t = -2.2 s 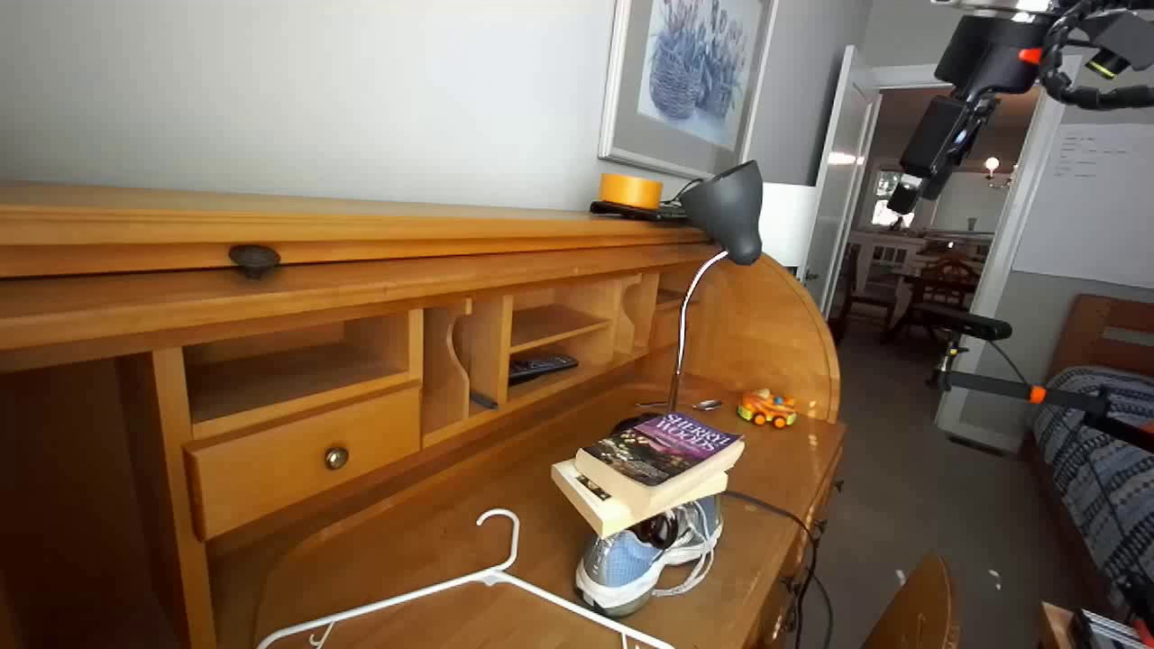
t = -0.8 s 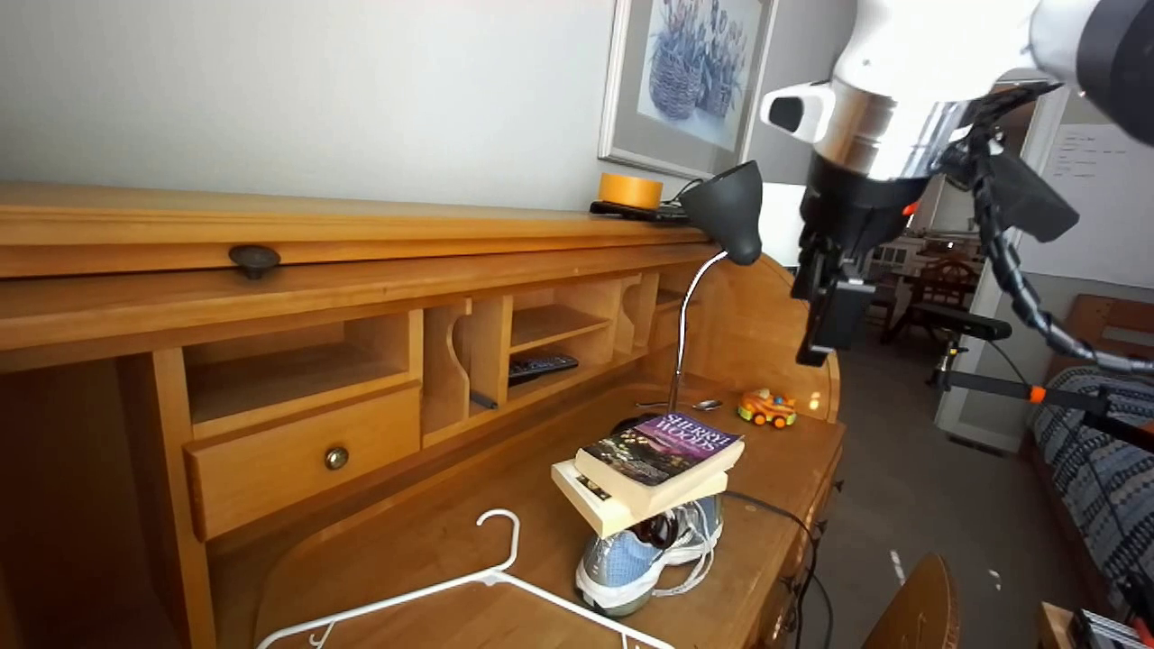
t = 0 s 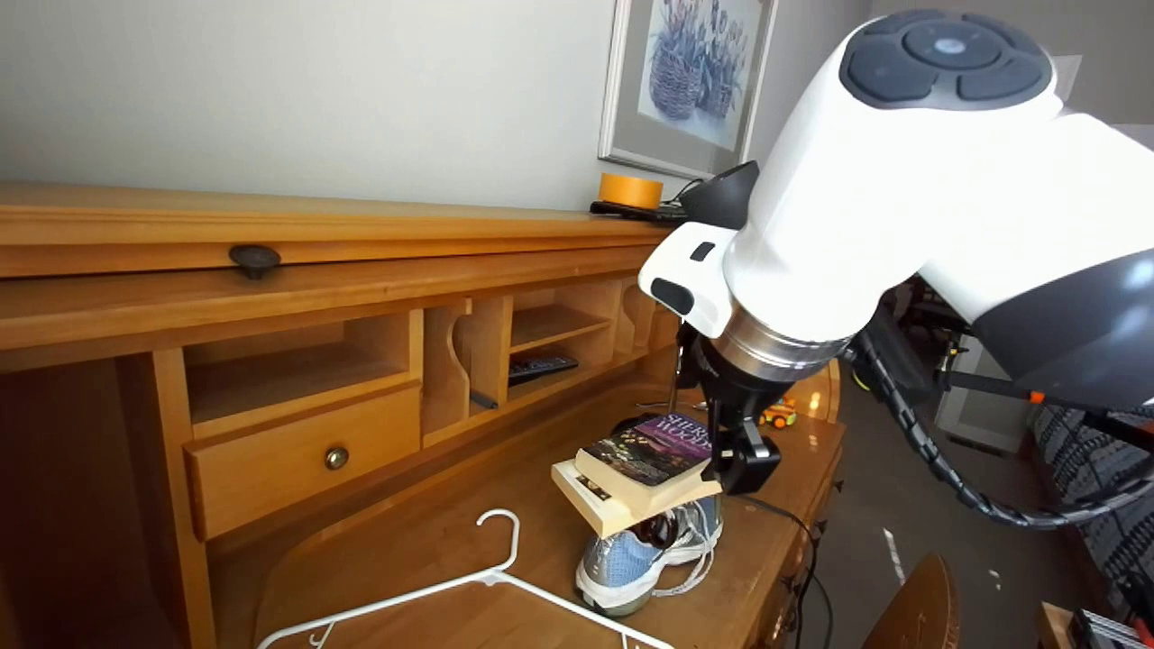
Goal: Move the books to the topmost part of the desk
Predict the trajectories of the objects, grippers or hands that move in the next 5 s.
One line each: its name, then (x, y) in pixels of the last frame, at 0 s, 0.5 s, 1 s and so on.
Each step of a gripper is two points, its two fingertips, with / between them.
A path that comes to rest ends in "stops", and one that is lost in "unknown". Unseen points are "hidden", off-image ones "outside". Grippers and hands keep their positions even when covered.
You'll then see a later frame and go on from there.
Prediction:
gripper: (685, 389)/(710, 472) (656, 427)/(681, 516) (649, 438)/(670, 526) (651, 437)/(671, 523) (639, 450)/(657, 539) (636, 443)/(646, 530) (639, 439)/(640, 524) (636, 439)/(630, 521) (636, 446)/(630, 528) (629, 443)/(622, 524) (613, 436)/(608, 517)

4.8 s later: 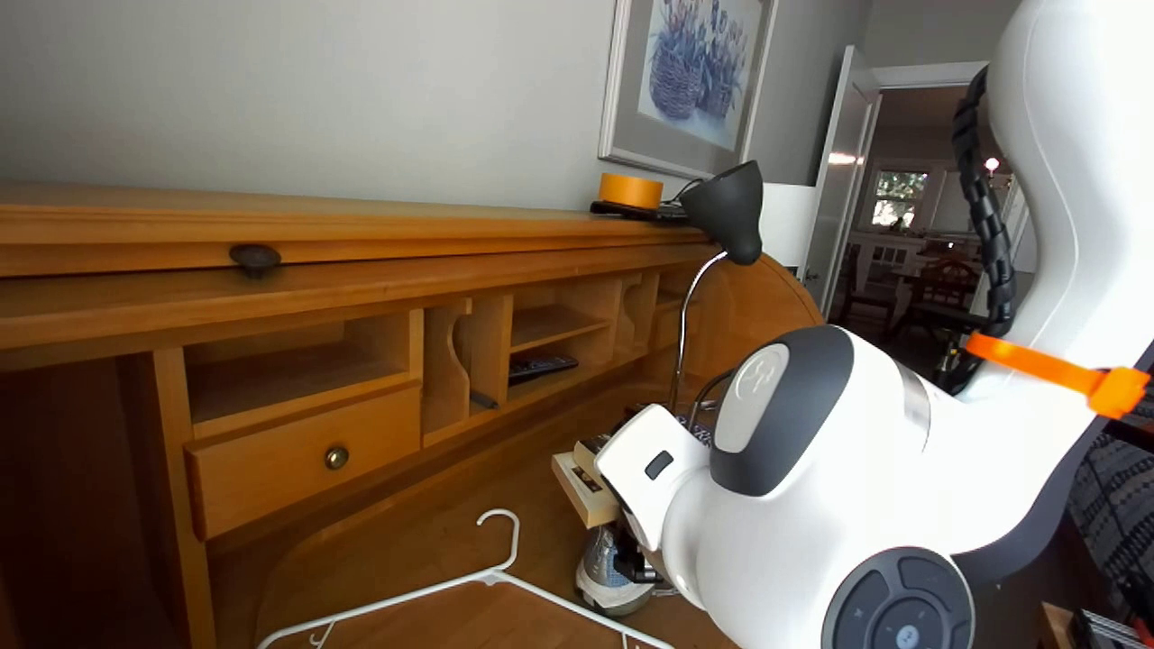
purple paperback book: (658, 452) (656, 450) (656, 445) (654, 437) (663, 421) (670, 381) (664, 330) (650, 279) (635, 218) (622, 175) (609, 146)
cream paperback book: (637, 480) (637, 477) (637, 472) (638, 460) (646, 444) (652, 404) (646, 351) (630, 300) (616, 242) (602, 203) (588, 177)
gripper: (619, 438)/(613, 519) (612, 435)/(608, 516) (614, 444)/(611, 504) (608, 442)/(604, 483) (618, 431)/(613, 471) (631, 385)/(624, 425) (633, 322)/(623, 364) (612, 263)/(604, 308) (603, 203)/(599, 251) (583, 147)/(581, 196) (567, 130)/(567, 176)

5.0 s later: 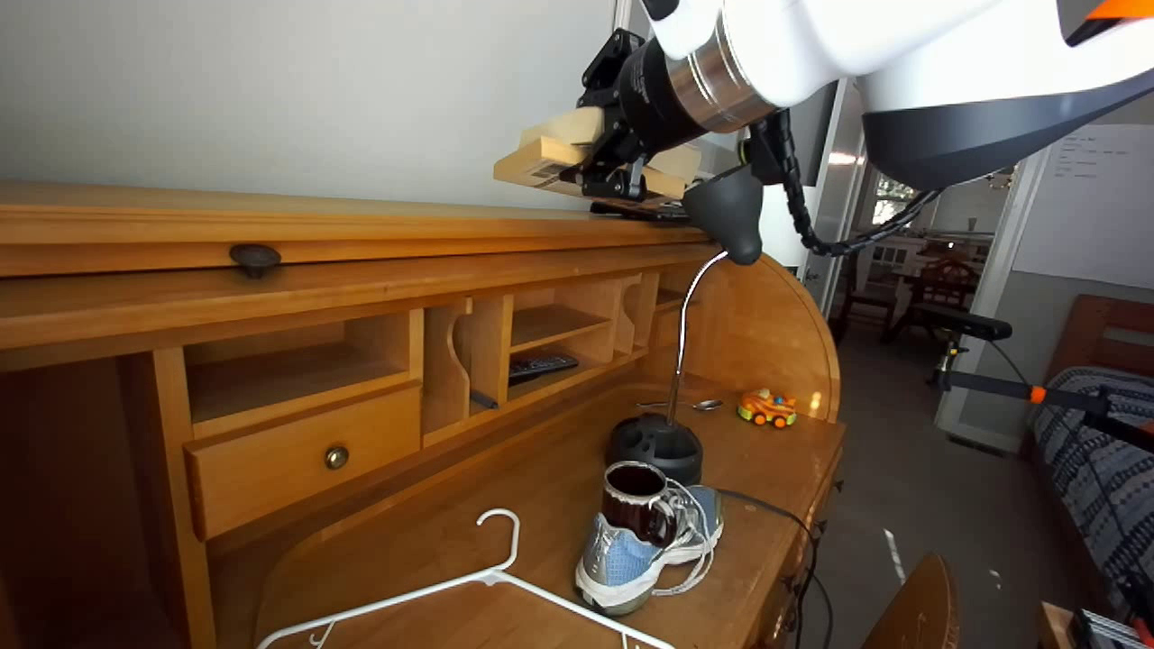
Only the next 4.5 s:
purple paperback book: (609, 146) (578, 147) (541, 155) (516, 163) (499, 168) (487, 174) (484, 183) stops
cream paperback book: (588, 177) (555, 178) (523, 183) (500, 185) (482, 188) (472, 196) stops
gripper: (567, 130)/(567, 176) (529, 131)/(532, 174) (500, 139)/(504, 181) (481, 147)/(486, 186) (455, 155)/(460, 192) (445, 154)/(452, 203) (438, 134)/(443, 201) (442, 106)/(436, 167) (502, 147)/(489, 196) (634, 217)/(622, 259)

